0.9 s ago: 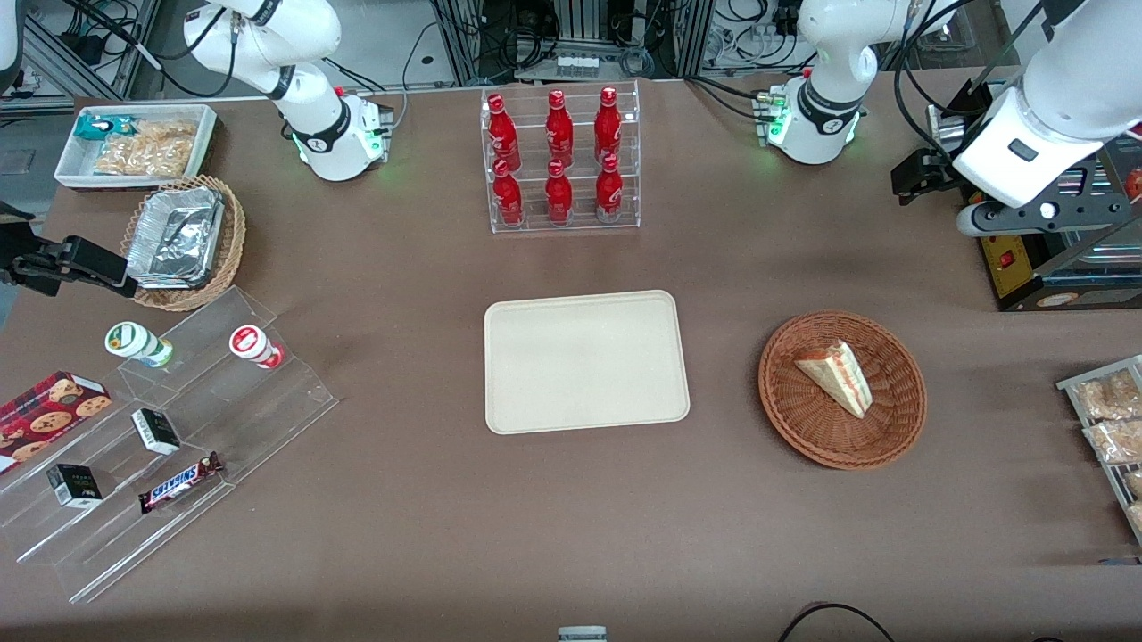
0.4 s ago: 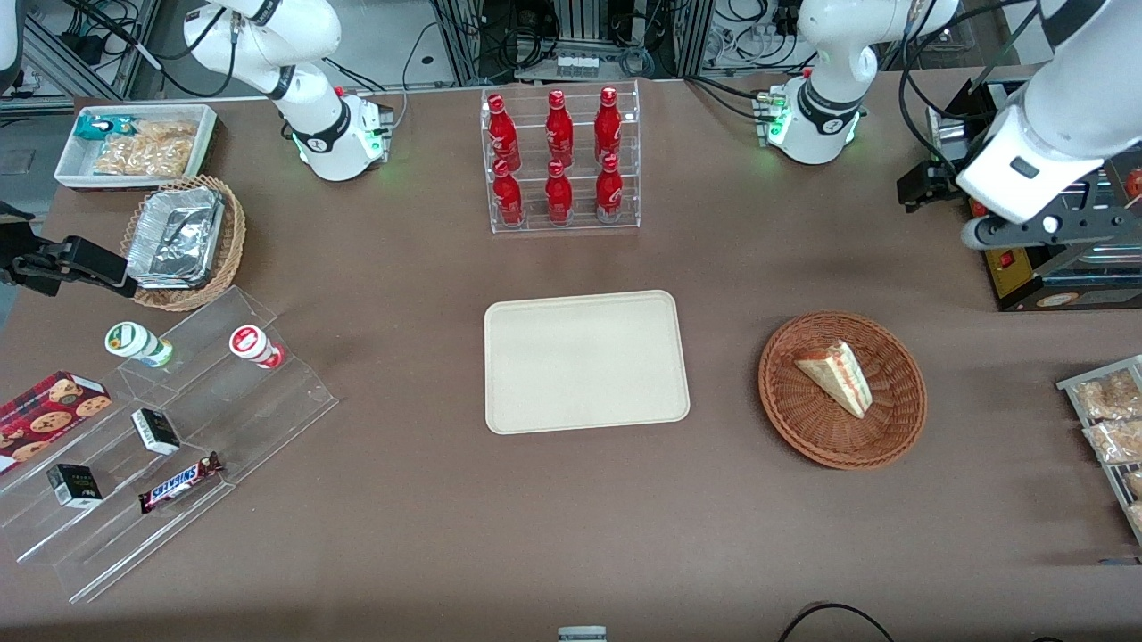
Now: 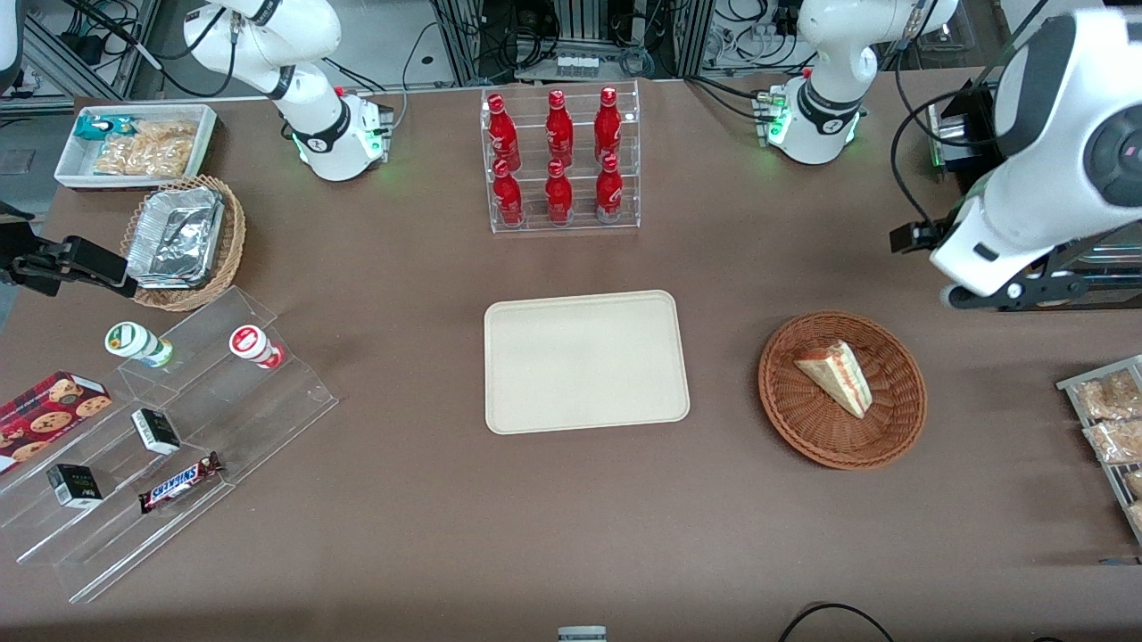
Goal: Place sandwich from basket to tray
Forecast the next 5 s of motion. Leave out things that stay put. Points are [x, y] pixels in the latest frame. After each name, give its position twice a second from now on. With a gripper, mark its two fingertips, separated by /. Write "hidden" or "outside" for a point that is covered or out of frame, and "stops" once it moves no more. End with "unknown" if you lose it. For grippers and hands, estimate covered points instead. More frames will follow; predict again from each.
triangular sandwich: [837, 376] [837, 376] [837, 376] [837, 376] [837, 377] [829, 381] [826, 380] [744, 380] [646, 369] [584, 360] [576, 357]
gripper: [907, 246]/[979, 237] [860, 305]/[916, 288] [852, 351]/[889, 318] [831, 374]/[861, 340] [824, 382]/[852, 348] [813, 375]/[823, 363] [815, 367]/[823, 361] [728, 349]/[736, 346] [627, 341]/[635, 340] [575, 341]/[583, 340] [561, 339]/[589, 336]

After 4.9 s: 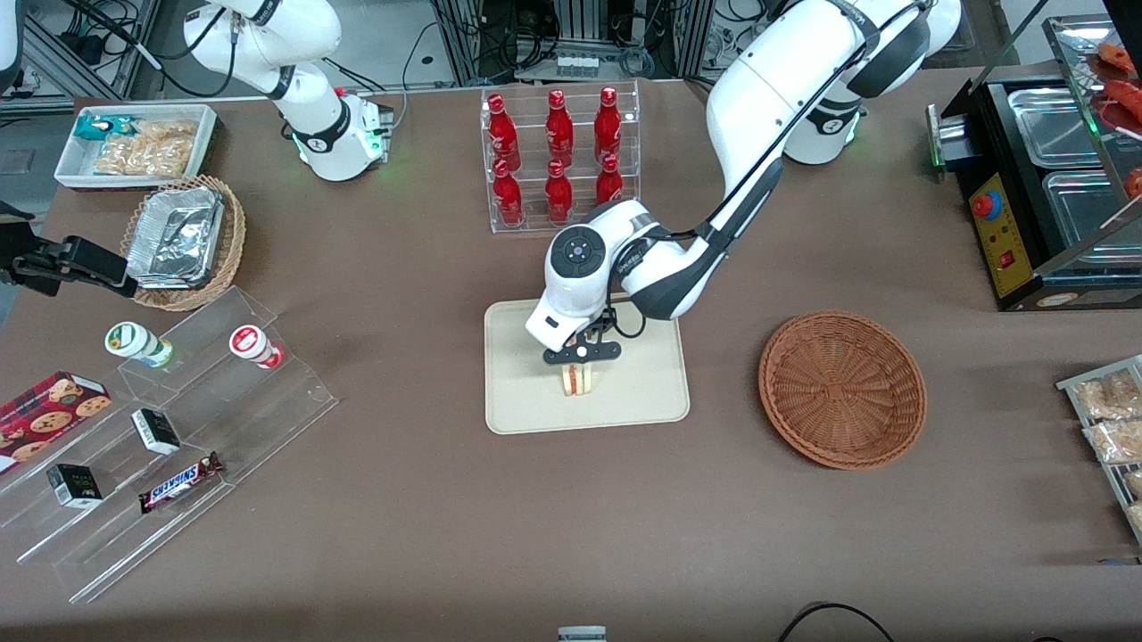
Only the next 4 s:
gripper: [564, 338]/[586, 336] [558, 356]/[607, 350] [673, 341]/[732, 331] [801, 271]/[870, 264] [897, 204]/[978, 201] [917, 172]/[1002, 167] [909, 208]/[986, 205] stops

